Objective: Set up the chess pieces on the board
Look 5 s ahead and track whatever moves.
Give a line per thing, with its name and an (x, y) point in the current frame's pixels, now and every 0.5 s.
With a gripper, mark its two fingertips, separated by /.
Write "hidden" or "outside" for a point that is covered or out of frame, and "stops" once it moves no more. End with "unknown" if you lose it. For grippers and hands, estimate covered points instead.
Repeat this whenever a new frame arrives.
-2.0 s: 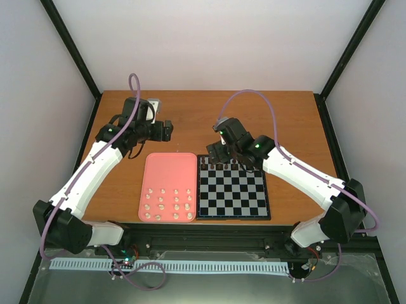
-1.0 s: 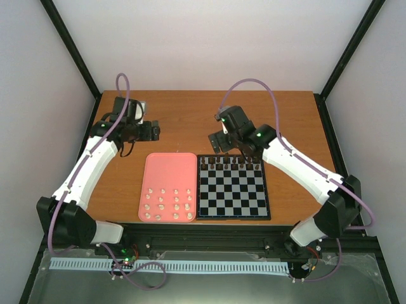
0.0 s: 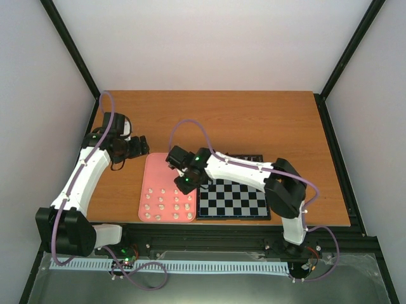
robot's right gripper: (183, 189)/(189, 185) (185, 192)/(191, 188) (185, 191)/(190, 188) (187, 191)/(188, 190) (192, 186)/(193, 186) (204, 198)/(205, 198) (203, 201)/(204, 201) (203, 203)/(205, 202) (199, 204)/(208, 199) (186, 194)/(193, 189) (187, 198)/(193, 194)

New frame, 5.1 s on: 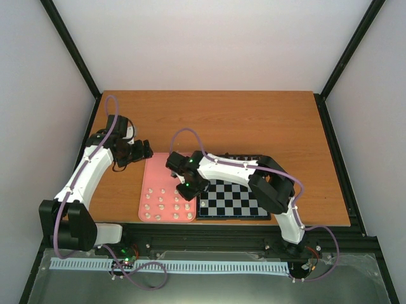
robot's right gripper: (187, 199)/(193, 195) (189, 199)/(190, 198) (195, 188)/(195, 188) (216, 202)/(216, 201) (213, 201)/(214, 201) (213, 201)/(213, 201) (211, 203)/(213, 202) (211, 204)/(214, 202) (203, 195)/(213, 189) (175, 184)/(183, 179) (172, 192)/(178, 188)

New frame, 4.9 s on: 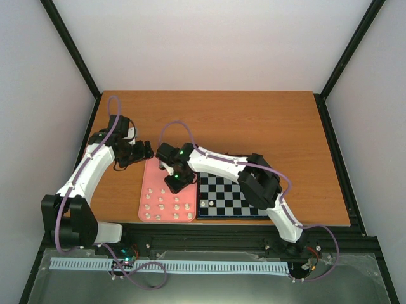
robot's left gripper: (133, 161)/(155, 154) (133, 161)/(154, 154) (133, 161)/(154, 154) (133, 161)/(154, 154) (133, 161)/(154, 154) (133, 161)/(154, 155) (133, 161)/(154, 155) (133, 161)/(154, 154) (128, 163)/(150, 155) (122, 162)/(144, 152) (123, 162)/(144, 152)
robot's right gripper: (173, 192)/(180, 187) (174, 193)/(177, 191) (181, 187)/(182, 186) (219, 195)/(219, 195) (221, 200)/(221, 200) (220, 201)/(220, 201) (218, 203)/(224, 200) (207, 185)/(215, 181) (173, 187)/(180, 182) (175, 198)/(181, 194) (175, 202)/(181, 197)

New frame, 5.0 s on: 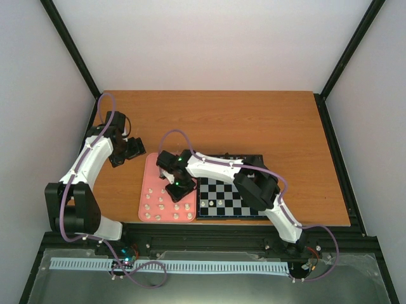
robot's left gripper: (123, 162)/(144, 152) (124, 162)/(145, 152) (124, 162)/(146, 152) (126, 163)/(147, 153) (126, 163)/(147, 153) (126, 163)/(147, 153) (126, 162)/(147, 152) (126, 163)/(147, 153) (126, 164)/(146, 154) (115, 171)/(133, 156) (114, 172)/(132, 156)
robot's right gripper: (175, 202)/(181, 198) (177, 199)/(178, 198) (201, 186)/(201, 185) (228, 197)/(228, 197) (228, 201)/(229, 201) (228, 202)/(229, 202) (228, 202)/(231, 201) (223, 194)/(230, 192) (190, 178)/(197, 174) (158, 184)/(165, 179) (162, 192)/(167, 188)

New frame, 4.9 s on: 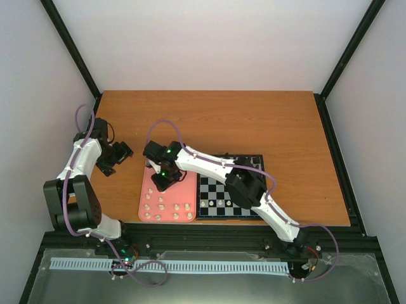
white chess pawn: (163, 191) hidden hidden hidden hidden hidden hidden hidden (237, 201) (237, 201) hidden
robot's right gripper: (160, 191)/(166, 187) (163, 193)/(167, 190) (164, 189)/(165, 189) (209, 174)/(209, 174) (235, 193)/(235, 193) (237, 200)/(238, 200) (236, 201)/(237, 200) (236, 201)/(237, 201) (237, 201)/(242, 199) (214, 177)/(223, 173) (159, 189)/(167, 183)

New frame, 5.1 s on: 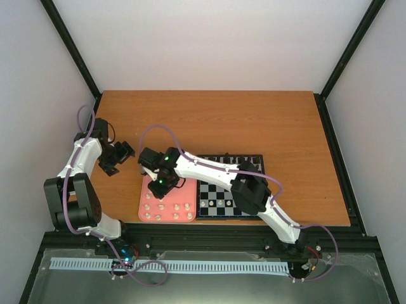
white chess pawn: (160, 199) hidden hidden hidden hidden hidden hidden hidden hidden hidden (245, 202)
robot's right gripper: (157, 197)/(164, 191) (159, 203)/(166, 197) (157, 200)/(163, 195) (161, 198)/(161, 198) (190, 172)/(191, 172) (239, 193)/(240, 193) (245, 201)/(246, 201) (244, 200)/(245, 200) (245, 201)/(246, 201) (244, 202)/(249, 200) (231, 175)/(237, 174)

